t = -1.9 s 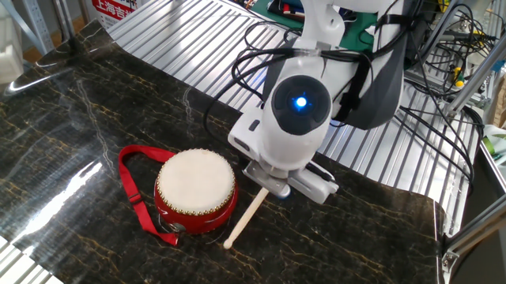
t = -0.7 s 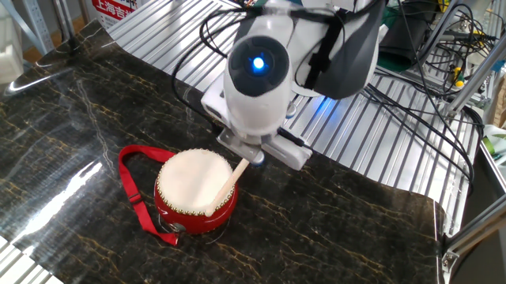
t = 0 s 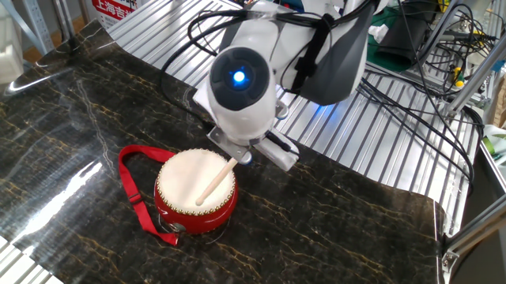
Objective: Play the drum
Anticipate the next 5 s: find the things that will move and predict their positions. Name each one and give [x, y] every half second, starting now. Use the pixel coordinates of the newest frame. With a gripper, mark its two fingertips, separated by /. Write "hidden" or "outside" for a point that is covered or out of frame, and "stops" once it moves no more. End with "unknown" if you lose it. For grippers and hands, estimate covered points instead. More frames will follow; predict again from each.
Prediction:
wooden drumstick: [236, 159] [233, 160] [231, 160] [229, 160] [227, 164] [226, 166] [225, 166] [224, 166] [224, 165] [223, 157] [219, 152]
gripper: [251, 140]/[254, 142] [248, 140]/[251, 142] [249, 139]/[251, 141] [248, 138]/[250, 140] [249, 144]/[251, 146] [246, 142]/[249, 144] [243, 137]/[246, 139] [245, 140]/[247, 142] [246, 144]/[248, 146] [245, 133]/[247, 135] [243, 125]/[246, 128]

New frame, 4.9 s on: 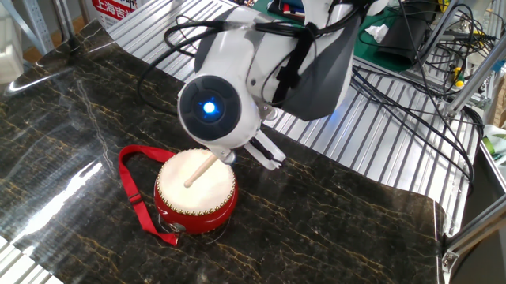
wooden drumstick: [220, 153] [217, 147] [217, 159] [218, 164] [219, 162] [221, 159] [220, 163] [218, 170] [219, 168] [221, 160] [216, 163]
gripper: [243, 126]/[245, 128] [243, 122]/[245, 125] [242, 128]/[244, 131] [243, 139]/[245, 141] [244, 132]/[247, 134] [245, 128]/[248, 130] [244, 132]/[246, 135] [243, 144]/[245, 146] [243, 145]/[245, 147] [243, 137]/[245, 140] [236, 141]/[239, 143]

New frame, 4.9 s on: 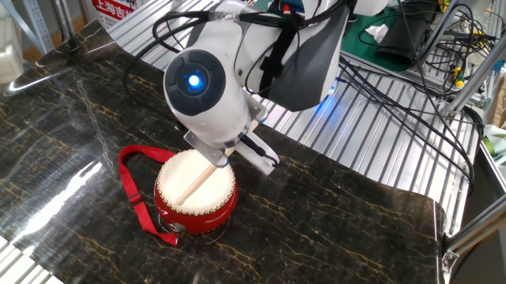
wooden drumstick: [218, 161] [207, 169] [196, 178] [192, 181] [193, 179] [197, 172] [198, 170] [198, 174] [195, 178] stops
gripper: [237, 140]/[239, 142] [230, 160]/[232, 163] [217, 160]/[219, 162] [210, 162]/[212, 163] [210, 161]/[213, 162] [213, 152]/[216, 154] [217, 152]/[219, 154] [218, 159]/[220, 161] [214, 162]/[217, 164] stops

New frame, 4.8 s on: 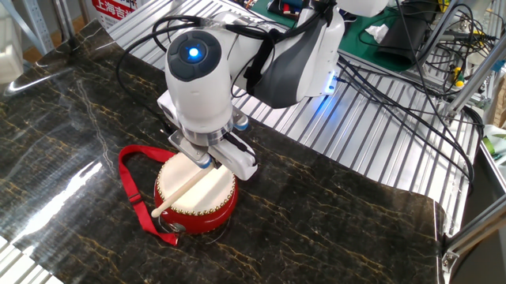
gripper: [214, 162]/[217, 164] [214, 162]/[217, 164] [215, 161]/[217, 163] [214, 162]/[217, 164] [214, 162]/[217, 164] [214, 162]/[217, 164] [210, 158]/[221, 167] [199, 151]/[229, 174] stops

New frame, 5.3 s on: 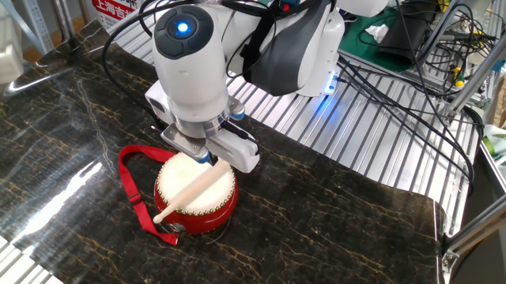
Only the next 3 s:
gripper: [212, 161]/[212, 161] [212, 165]/[212, 165] [212, 166]/[212, 166] [214, 162]/[214, 162] [215, 151]/[215, 151] stops

